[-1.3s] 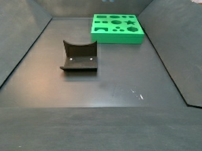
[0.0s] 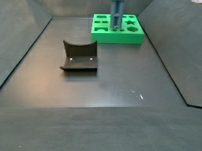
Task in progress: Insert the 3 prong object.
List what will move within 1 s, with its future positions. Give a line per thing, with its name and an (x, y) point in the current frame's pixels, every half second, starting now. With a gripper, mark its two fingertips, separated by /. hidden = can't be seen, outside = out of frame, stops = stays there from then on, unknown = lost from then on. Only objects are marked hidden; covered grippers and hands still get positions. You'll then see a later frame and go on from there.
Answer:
blue three-prong peg: (117, 11) (118, 14) (123, 15)
robot gripper: outside (110, 2)/(129, 3) (115, 3)/(134, 3)

